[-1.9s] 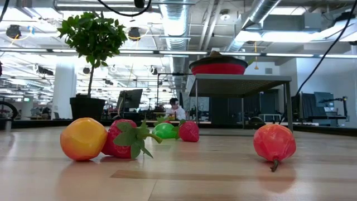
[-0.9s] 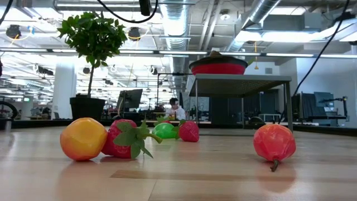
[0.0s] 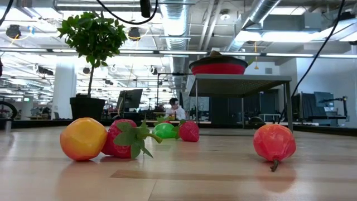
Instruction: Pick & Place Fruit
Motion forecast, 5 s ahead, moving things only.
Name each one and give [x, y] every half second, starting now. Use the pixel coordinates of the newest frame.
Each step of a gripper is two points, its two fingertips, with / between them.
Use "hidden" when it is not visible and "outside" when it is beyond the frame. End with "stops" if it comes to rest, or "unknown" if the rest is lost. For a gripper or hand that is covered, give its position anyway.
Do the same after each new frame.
robot's right gripper: outside outside outside outside outside outside outside outside [205, 6]/[206, 8] [215, 36]/[217, 37] [215, 56]/[218, 56]

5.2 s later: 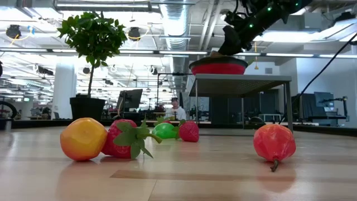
robot's right gripper: [216, 56]/[218, 57] [215, 54]/[220, 56] [220, 22]/[223, 26] outside outside outside outside outside outside stops

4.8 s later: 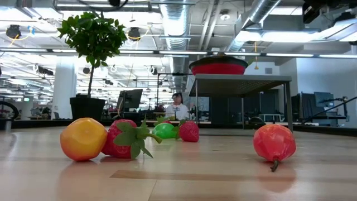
robot's left gripper: outside outside outside outside outside outside [162, 2]/[162, 2] [170, 41]/[170, 40] [175, 53]/[175, 52] [175, 53]/[176, 53] [182, 29]/[182, 29]
robot's right gripper: outside outside outside outside outside outside outside outside outside [291, 3]/[291, 3] [291, 3]/[290, 3]

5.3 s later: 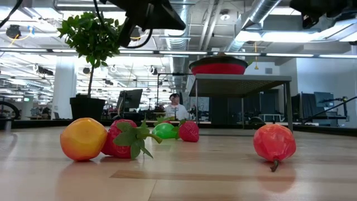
robot's left gripper: [185, 25]/[185, 25] [202, 23]/[202, 23] [197, 37]/[197, 37] [200, 47]/[201, 47] [195, 56]/[205, 49] [176, 93]/[201, 78] [161, 112]/[184, 103] [146, 127]/[169, 120] [156, 123]/[179, 112] [157, 121]/[179, 110] [150, 127]/[173, 117]

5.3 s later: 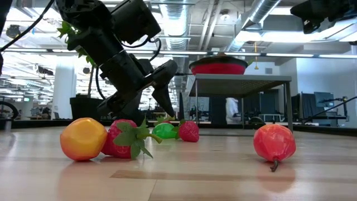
robot's left gripper: [151, 127]/[174, 116] [155, 113]/[176, 102] [167, 92]/[186, 74] [178, 52]/[196, 25] [189, 84]/[213, 62] [151, 106]/[173, 99] [155, 104]/[177, 94] [159, 102]/[181, 91] [159, 104]/[182, 91] [158, 127]/[181, 117] [157, 136]/[181, 128]

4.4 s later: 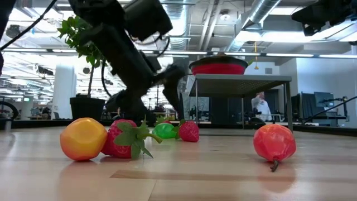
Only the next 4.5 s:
red toy strawberry: [164, 125] [164, 125] [164, 125] [164, 125] [164, 122] [168, 102] [171, 66] [169, 42] [174, 33] [183, 18]
robot's left gripper: [158, 122]/[181, 112] [157, 136]/[181, 127] [157, 135]/[180, 126] [159, 135]/[176, 128] [163, 132]/[174, 127] [168, 108]/[179, 103] [171, 73]/[180, 67] [168, 43]/[176, 35] [173, 44]/[179, 35] [187, 22]/[191, 11]
robot's right gripper: [293, 18]/[292, 18] [293, 18]/[292, 18] [293, 18]/[292, 18] [293, 18]/[292, 18] [293, 18]/[292, 18] [289, 4]/[289, 4] outside outside [241, 13]/[241, 13] [215, 15]/[215, 15]

